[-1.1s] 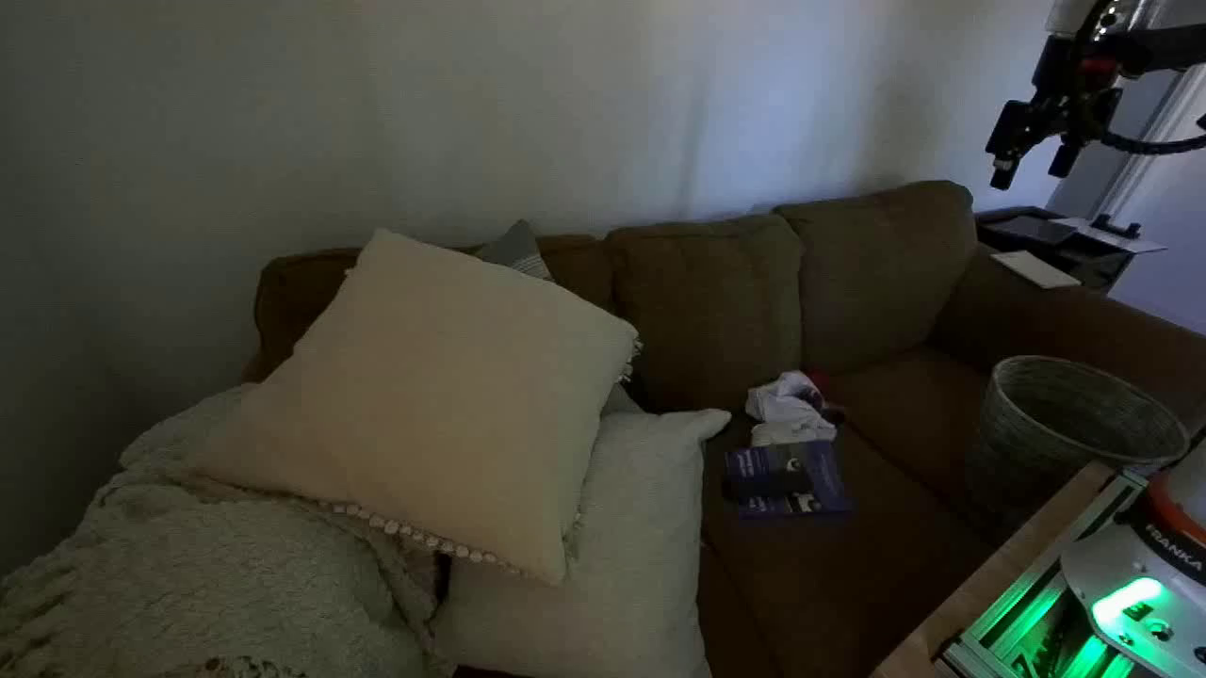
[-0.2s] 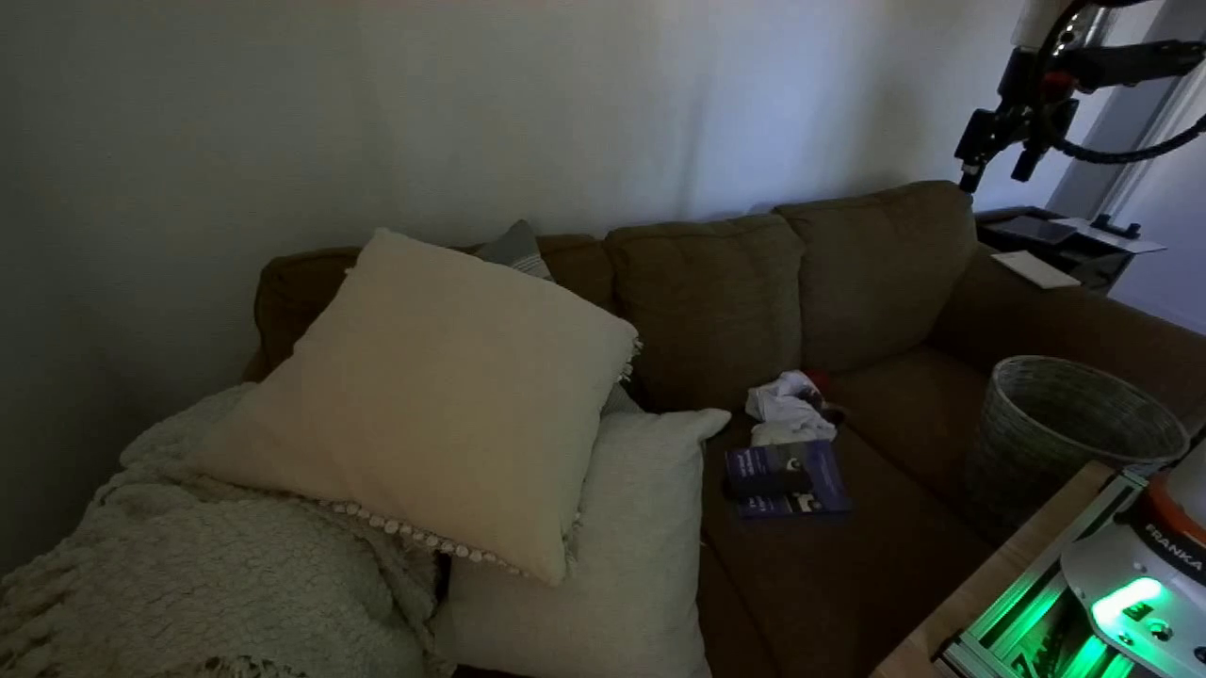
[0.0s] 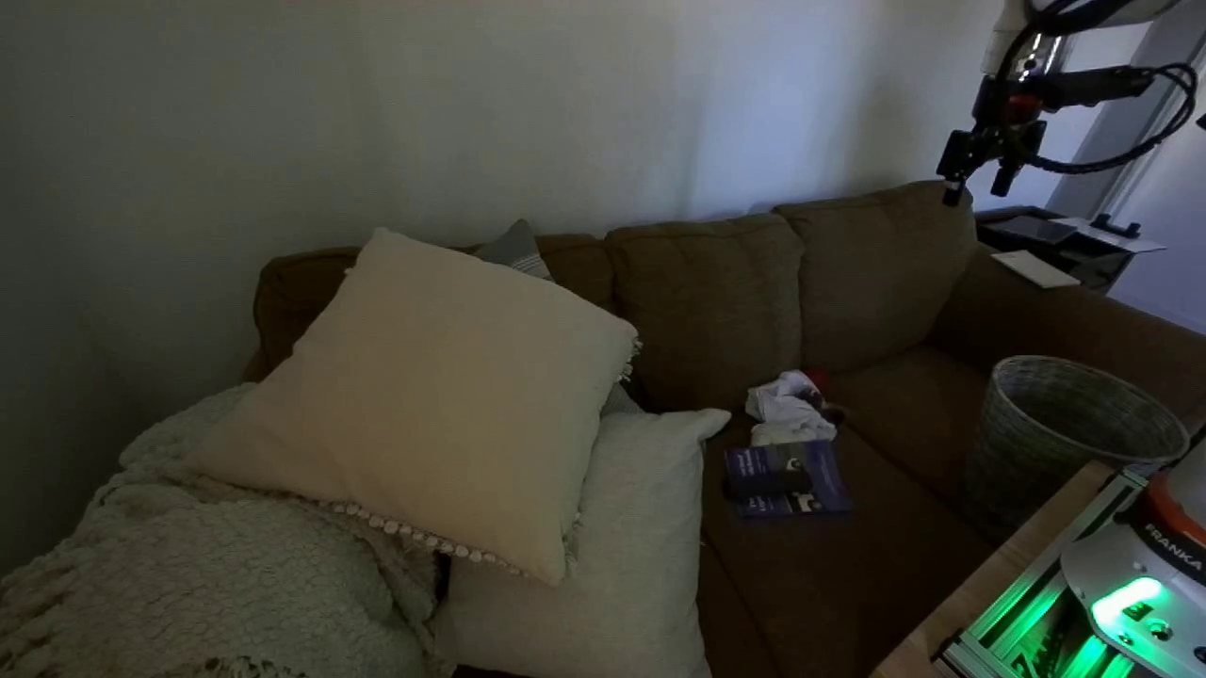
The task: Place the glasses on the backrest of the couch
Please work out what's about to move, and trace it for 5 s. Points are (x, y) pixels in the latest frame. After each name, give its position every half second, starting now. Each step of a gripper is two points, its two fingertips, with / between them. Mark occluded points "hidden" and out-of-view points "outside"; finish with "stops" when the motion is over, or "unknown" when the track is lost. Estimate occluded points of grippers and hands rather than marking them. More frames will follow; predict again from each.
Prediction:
gripper: (996, 195)/(952, 206) (964, 251)/(922, 263) (958, 272)/(916, 285) (909, 299)/(874, 305) (880, 364)/(851, 372) (893, 372)/(865, 381) (886, 362)/(862, 375) (874, 362)/(862, 380) (845, 383)/(845, 404) (821, 375)/(821, 396) (830, 391)/(829, 399)

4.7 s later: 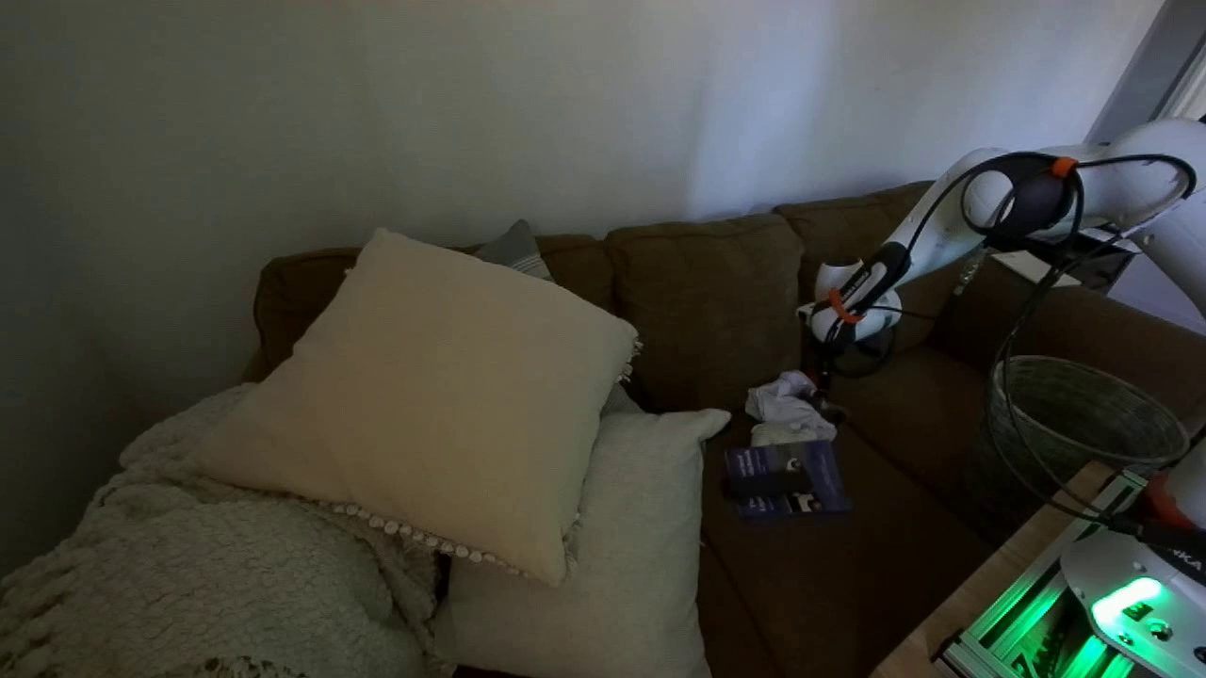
dark glasses: (822, 405) (822, 405) (823, 405) (851, 410) (900, 382) (926, 331) (926, 286) (898, 257) (844, 231) (790, 206) (755, 200)
gripper: (824, 379)/(823, 394) (831, 394)/(830, 405) (829, 400)/(829, 403) (843, 403)/(843, 403) (917, 392)/(917, 392) (942, 351)/(941, 351) (937, 283)/(937, 283) (933, 274)/(933, 275) (867, 218)/(866, 218) (780, 195)/(780, 195) (764, 198)/(764, 198)

